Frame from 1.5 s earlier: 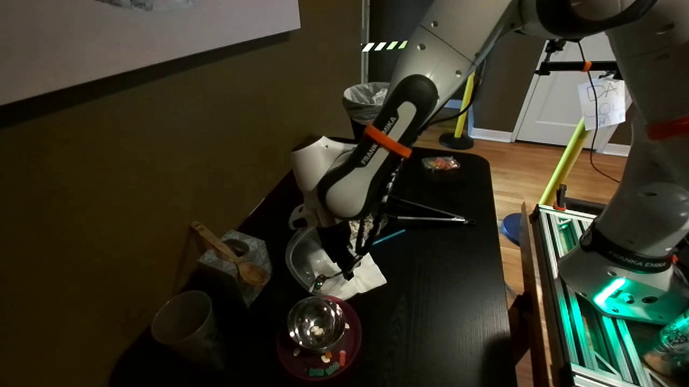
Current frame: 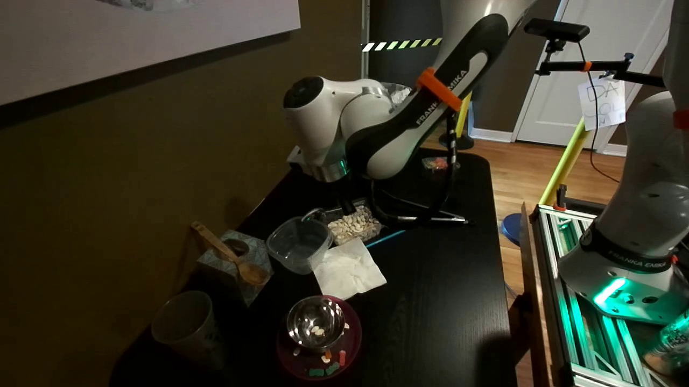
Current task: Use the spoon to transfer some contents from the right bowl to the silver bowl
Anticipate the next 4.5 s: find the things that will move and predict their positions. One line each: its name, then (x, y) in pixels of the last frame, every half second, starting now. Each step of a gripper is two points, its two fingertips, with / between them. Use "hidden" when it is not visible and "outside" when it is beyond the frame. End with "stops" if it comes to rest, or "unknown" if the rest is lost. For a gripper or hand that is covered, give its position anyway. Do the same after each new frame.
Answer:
metal spoon: (331, 211) (346, 200) (358, 191) (344, 199) (334, 207) (343, 219) (352, 231) (354, 238) (354, 244) (354, 247)
clear empty plastic bowl: (299, 244) (299, 244) (299, 245) (294, 251) (290, 257) stops
plastic container of beans: (352, 225) (353, 225) (353, 226) (349, 233) (346, 240) stops
white paper napkin: (347, 269) (347, 269) (346, 270) (345, 277) (343, 283) stops
gripper: (348, 210)/(349, 211) (359, 182)/(359, 183) (374, 188)/(375, 189) (363, 204)/(363, 204) (350, 205)/(350, 206) (373, 210)/(373, 211) (382, 210)/(382, 211) (381, 207)/(385, 209) (365, 208)/(371, 213) (365, 209)/(371, 214)

